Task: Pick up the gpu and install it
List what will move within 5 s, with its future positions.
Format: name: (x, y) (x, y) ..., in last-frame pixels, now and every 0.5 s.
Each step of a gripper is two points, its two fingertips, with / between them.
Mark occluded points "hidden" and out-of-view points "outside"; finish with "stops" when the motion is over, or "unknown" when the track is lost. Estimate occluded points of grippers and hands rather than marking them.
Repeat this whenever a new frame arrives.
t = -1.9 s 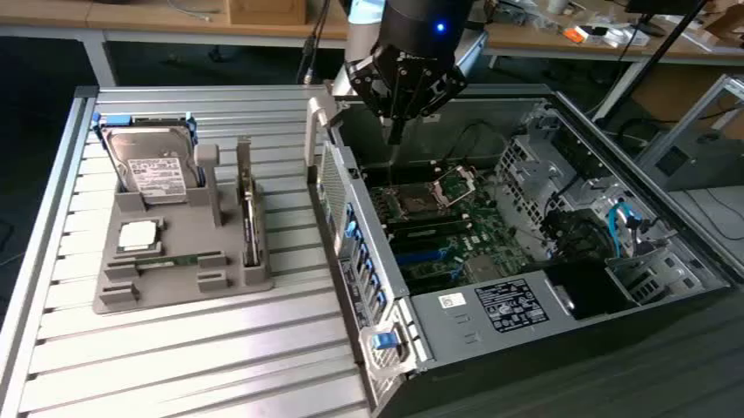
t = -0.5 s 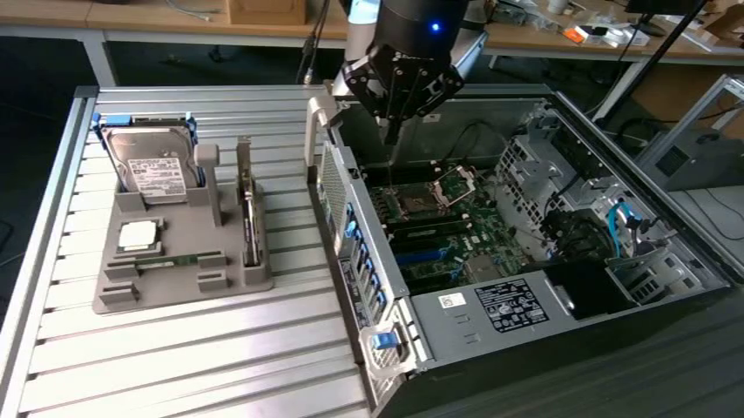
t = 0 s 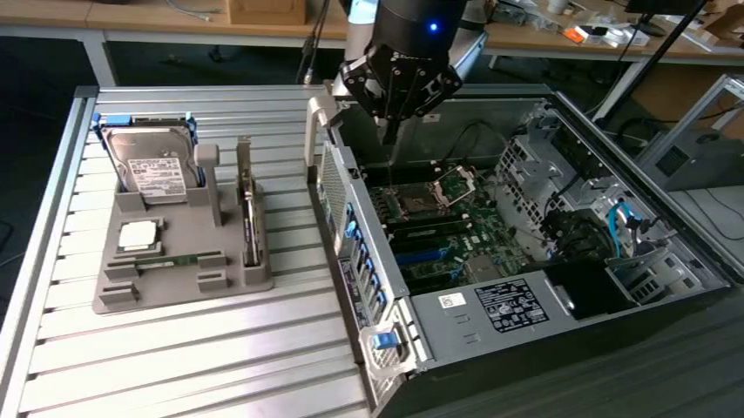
black robot gripper: (384, 143)/(391, 144) (380, 143)/(387, 144) (378, 143)/(385, 144) (377, 143)/(384, 144) (375, 143)/(382, 144) (374, 144)/(381, 145) (371, 144)/(378, 145) (369, 144)/(376, 145) stops

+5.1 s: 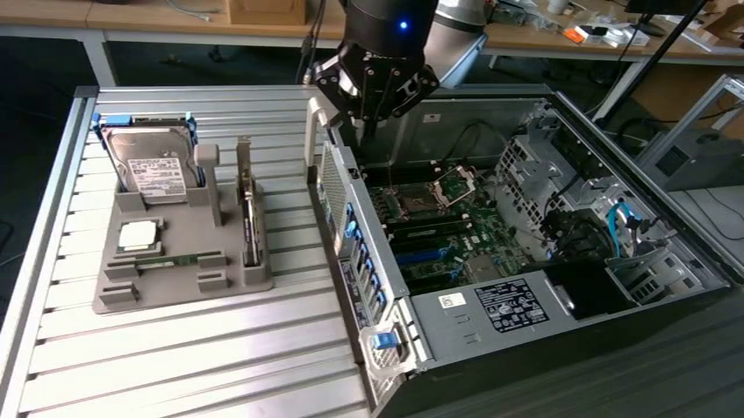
black robot gripper: (363, 144)/(370, 145) (360, 144)/(367, 145) (358, 145)/(365, 146) (356, 145)/(362, 146) (354, 145)/(361, 146) (352, 145)/(359, 146) (351, 145)/(358, 146) (351, 145)/(358, 146) stops

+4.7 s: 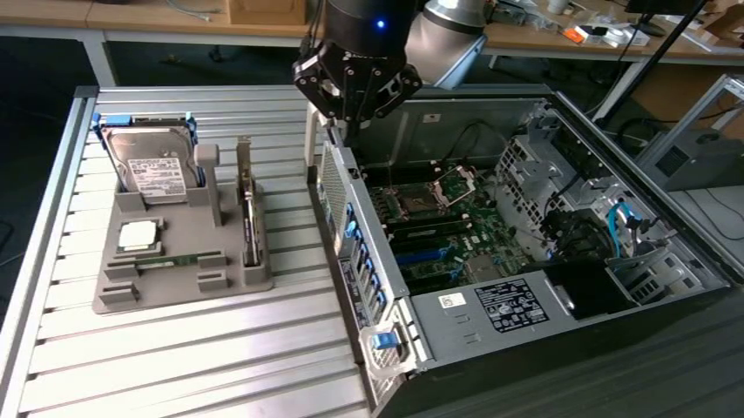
black robot gripper: (346, 145)/(353, 146) (344, 146)/(351, 146) (342, 146)/(349, 146) (339, 146)/(346, 146) (337, 146)/(344, 146) (336, 146)/(343, 146) (334, 146)/(341, 147) (331, 146)/(338, 147) stops

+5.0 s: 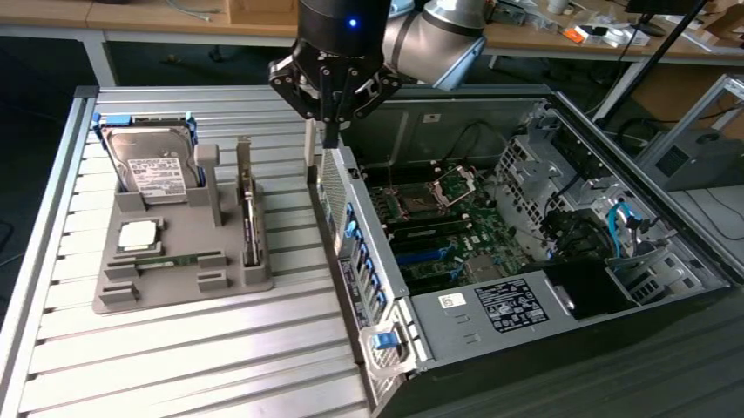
black robot gripper: (327, 147)/(334, 147) (325, 147)/(332, 147) (323, 147)/(330, 147) (322, 148)/(329, 148) (320, 148)/(327, 148) (318, 148)/(325, 148) (317, 149)/(324, 149) (315, 149)/(322, 149) stops

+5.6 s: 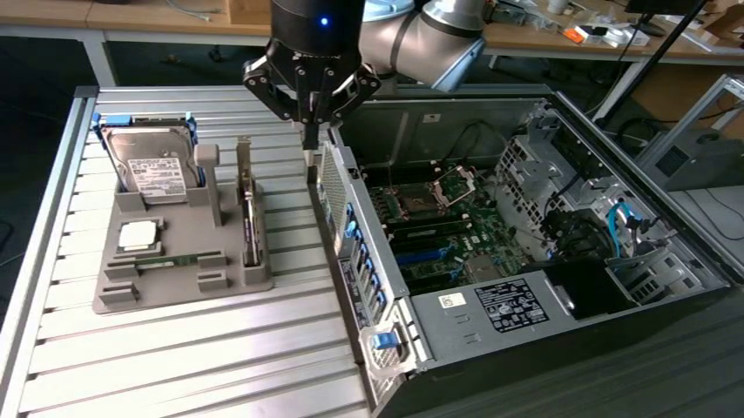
black robot gripper: (307, 149)/(314, 149) (305, 149)/(312, 149) (304, 149)/(311, 149) (302, 149)/(309, 149) (300, 149)/(307, 149) (298, 150)/(305, 150) (296, 150)/(303, 150) (294, 150)/(301, 150) stops

